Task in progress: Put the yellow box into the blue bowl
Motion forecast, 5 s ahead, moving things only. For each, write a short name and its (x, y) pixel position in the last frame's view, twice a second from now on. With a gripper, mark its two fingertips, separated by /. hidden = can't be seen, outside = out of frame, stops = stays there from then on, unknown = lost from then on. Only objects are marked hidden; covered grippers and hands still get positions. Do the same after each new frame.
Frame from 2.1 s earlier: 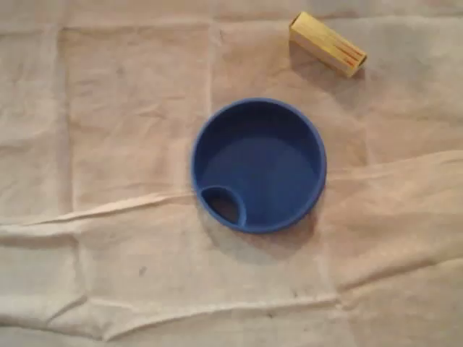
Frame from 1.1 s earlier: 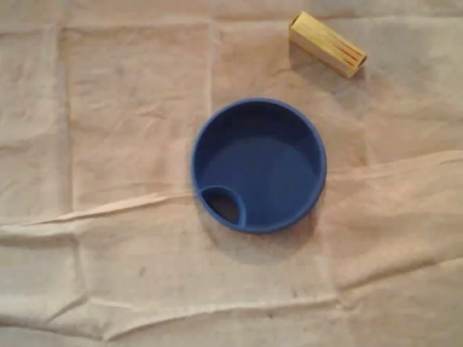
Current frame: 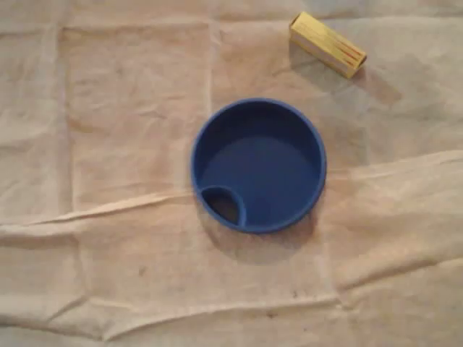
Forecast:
yellow box: (328, 45) (328, 45) (328, 45) (328, 45) (328, 45) (328, 45) (328, 45) (328, 45) (330, 42) (335, 36) (342, 24)
black robot gripper: outside (379, 4)/(384, 1) (373, 19)/(383, 7) (355, 48)/(379, 18) (339, 70)/(374, 31) (326, 76)/(362, 39) (321, 81)/(357, 44) (331, 85)/(364, 47) (338, 84)/(365, 51) (349, 67)/(365, 50) (358, 53)/(371, 38)

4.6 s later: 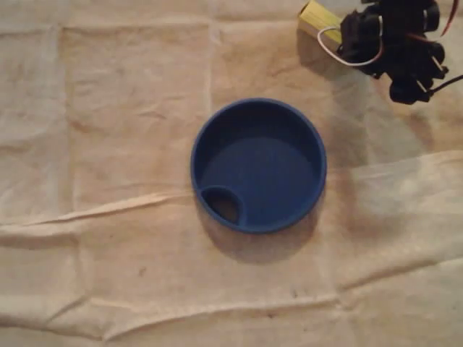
yellow box: (336, 35) (344, 22) (352, 9) (354, 27) (323, 57) (286, 107) (267, 148) (259, 171) (250, 180) (262, 177) (273, 175)
black robot gripper: (352, 64)/(365, 50) (359, 50)/(373, 35) (367, 37)/(381, 21) (373, 45)/(388, 24) (340, 88)/(356, 66) (301, 135)/(317, 113) (285, 171)/(300, 149) (280, 193)/(295, 169) (270, 191)/(287, 161) (295, 162)/(315, 126) (320, 134)/(343, 91)

